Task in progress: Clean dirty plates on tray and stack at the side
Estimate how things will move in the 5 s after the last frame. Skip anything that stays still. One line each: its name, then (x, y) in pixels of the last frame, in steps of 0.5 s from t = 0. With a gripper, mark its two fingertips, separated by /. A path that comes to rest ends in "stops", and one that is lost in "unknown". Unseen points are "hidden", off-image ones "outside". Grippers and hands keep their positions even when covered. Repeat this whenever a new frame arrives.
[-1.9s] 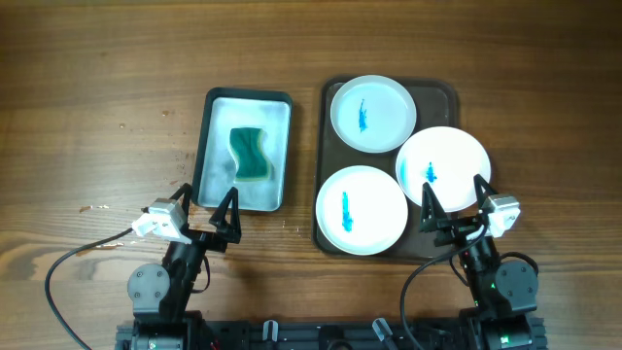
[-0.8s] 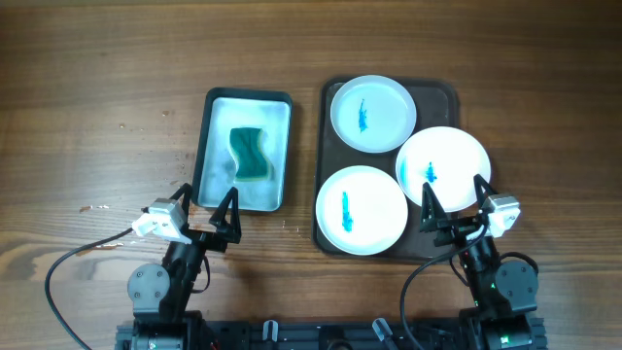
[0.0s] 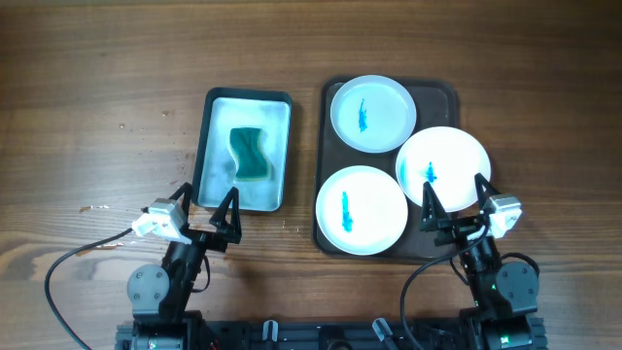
green and yellow sponge: (250, 154) (250, 154) (250, 154) (249, 154) (248, 155) (247, 156) (247, 157) (248, 158) (247, 158) (244, 158) (271, 146)
robot's left gripper: (190, 184)/(233, 189) (192, 184)/(234, 188) (184, 140)/(228, 121) (225, 145)/(265, 129) (248, 177)/(264, 172) (237, 167)/(257, 157) (240, 142)/(240, 141) (225, 158)/(256, 148) (250, 165)/(250, 165) (245, 155)/(245, 155) (273, 151)/(274, 151)
robot's right gripper: (427, 183)/(474, 175) (418, 182)/(466, 164) (403, 126)/(451, 120) (383, 192)/(412, 191) (381, 198)/(405, 199) (381, 198)/(405, 199) (381, 196)/(405, 198) (386, 194)/(412, 195) (392, 208)/(418, 210) (392, 217)/(410, 220) (400, 208)/(400, 208)

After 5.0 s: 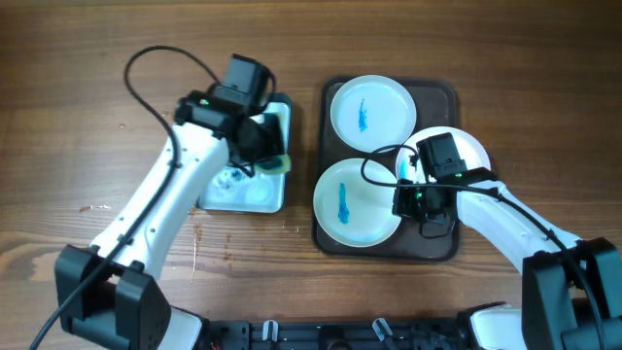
green and yellow sponge: (271, 146) (356, 175) (340, 182) (365, 198) (368, 190) (357, 173) (352, 175) (348, 177) (316, 157) (256, 158) (234, 170)
white plate: (358, 202) (363, 196) (364, 195) (367, 193) (371, 189) (374, 187) (373, 187) (371, 187) (370, 188) (370, 188) (371, 178)
pinkish white plate: (443, 169) (452, 165) (453, 165) (456, 163) (461, 161) (465, 159) (467, 159) stops
pale blue plate: (373, 114) (373, 114) (373, 114) (375, 109) (377, 105) stops
robot's left gripper: (273, 151)/(274, 151) (359, 182)/(359, 182) (337, 185)/(337, 185) (385, 199)/(385, 199) (341, 199)/(341, 199) (370, 178)/(370, 178) (389, 204)/(389, 204) (344, 192)/(344, 192) (321, 167)/(322, 167) (239, 150)/(239, 150) (216, 151)/(252, 142)
robot's right gripper: (400, 208)/(400, 208) (406, 210)/(407, 210) (406, 210)/(407, 210) (409, 210)/(410, 211) (409, 210)/(410, 211) (415, 209)/(416, 209) (415, 209)/(416, 209) (415, 209)/(415, 209) (411, 208)/(412, 209) (411, 208)/(412, 209) (417, 207)/(418, 207)

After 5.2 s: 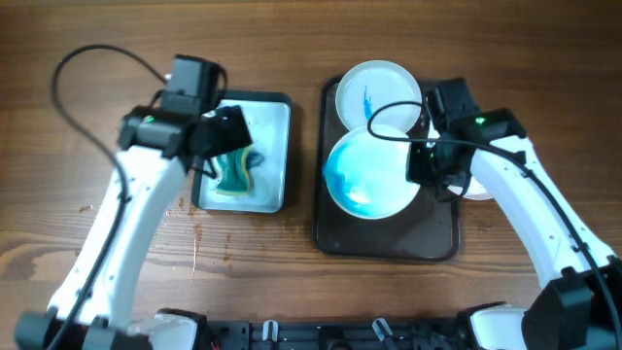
white plate: (372, 172) (307, 136) (255, 107) (259, 106) (263, 105) (265, 105) (304, 113) (402, 134) (500, 156) (559, 171) (559, 175)
robot's left gripper: (201, 143)/(241, 130) (148, 153)/(192, 122) stops
robot's right gripper: (419, 176)/(419, 176) (332, 119)/(332, 119) (305, 92)/(305, 92) (292, 93)/(293, 93) (289, 89)/(289, 89) (290, 89)/(290, 88) (293, 94)/(294, 94) (410, 77)/(410, 78) (612, 166)/(612, 166) (567, 185)/(581, 208) (503, 107)/(529, 116)

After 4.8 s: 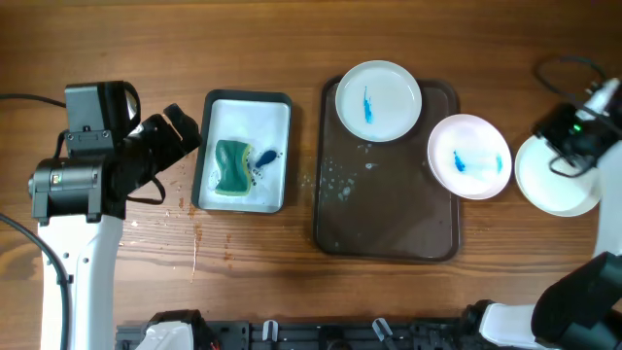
white plate: (559, 175) (559, 175) (559, 175) (560, 174) (558, 174) (558, 174) (551, 171) (531, 165) (511, 158) (504, 154) (504, 154)
pinkish white plate: (469, 157) (466, 154) (450, 143) (411, 164) (401, 169) (401, 169) (402, 169) (402, 169) (403, 169) (389, 179) (386, 194)
robot's left gripper: (149, 157)/(194, 126) (149, 157)/(194, 126) (149, 157)/(194, 126) (149, 157)/(194, 126) (149, 157)/(194, 126) (149, 157)/(194, 126) (149, 157)/(194, 126) (159, 157)/(202, 127) (164, 162)/(207, 132) (165, 162)/(208, 132) (195, 168)/(242, 147)
robot's right gripper: (535, 122)/(556, 138) (486, 135)/(508, 140) (491, 152)/(492, 152) (447, 161)/(447, 161) (479, 152)/(498, 167) (576, 199)/(582, 216) (540, 202)/(540, 202) (489, 172)/(506, 188) (442, 172)/(456, 176) (443, 184)/(444, 184) (428, 195)/(436, 196)

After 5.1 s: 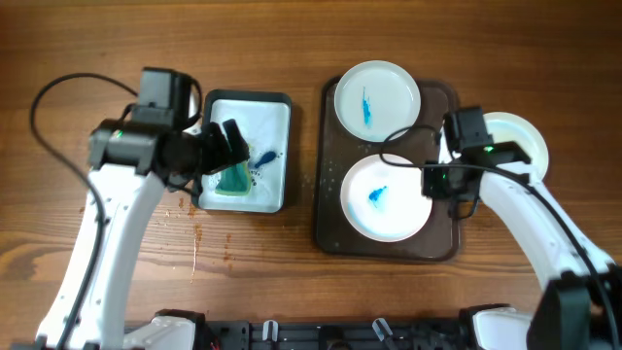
green and yellow sponge: (233, 167) (233, 170) (238, 161) (244, 143) (269, 143) (284, 134) (346, 152) (380, 171) (364, 176) (380, 178) (368, 182)
pinkish white plate: (386, 197) (386, 197) (386, 197) (394, 197) (395, 197) (382, 185) (380, 183) (378, 185) (372, 187) stops
robot's left gripper: (198, 168)/(245, 148) (229, 177)/(240, 174) (239, 164)/(239, 164) (242, 147)/(243, 147) (265, 148)/(266, 148) (275, 140)/(275, 140) (361, 161)/(362, 161) (384, 179)/(384, 179) (347, 179)/(348, 179) (397, 194)/(398, 194) (341, 188)/(341, 188)
robot's right gripper: (430, 185)/(441, 186) (413, 169)/(422, 170) (431, 176)/(446, 182) (415, 194)/(430, 198) (437, 181)/(457, 188) (425, 188)/(426, 188) (423, 189)/(424, 189) (422, 192)/(422, 192) (413, 195)/(414, 195) (417, 195)/(417, 195) (411, 196)/(412, 196)

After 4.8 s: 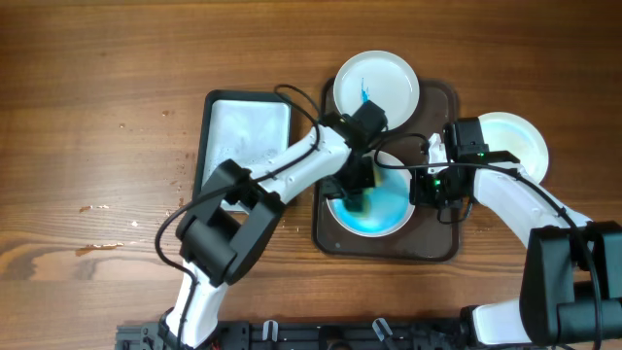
green and yellow sponge: (361, 186) (379, 176) (381, 203) (315, 168) (260, 143) (246, 164) (238, 176) stops
pinkish white plate: (370, 193) (375, 187) (372, 193) (372, 193) (369, 186) (353, 151) (308, 121) (261, 100) (260, 91) (264, 88) (265, 87)
robot's left gripper: (353, 195)/(353, 195) (376, 175)/(376, 175) (376, 211)/(376, 211) (335, 175)/(335, 175) (238, 146)/(238, 146) (224, 175)/(244, 166) (150, 161)/(195, 128) (138, 173)/(184, 139) stops
robot's right gripper: (413, 196)/(413, 196) (417, 196)/(418, 196) (415, 199)/(415, 199) (413, 199)/(414, 199) (414, 187)/(414, 188) (421, 186)/(421, 187) (336, 103)/(336, 103) (304, 84)/(305, 83) (292, 79)/(293, 79) (293, 76)/(293, 76) (292, 74)/(293, 74)

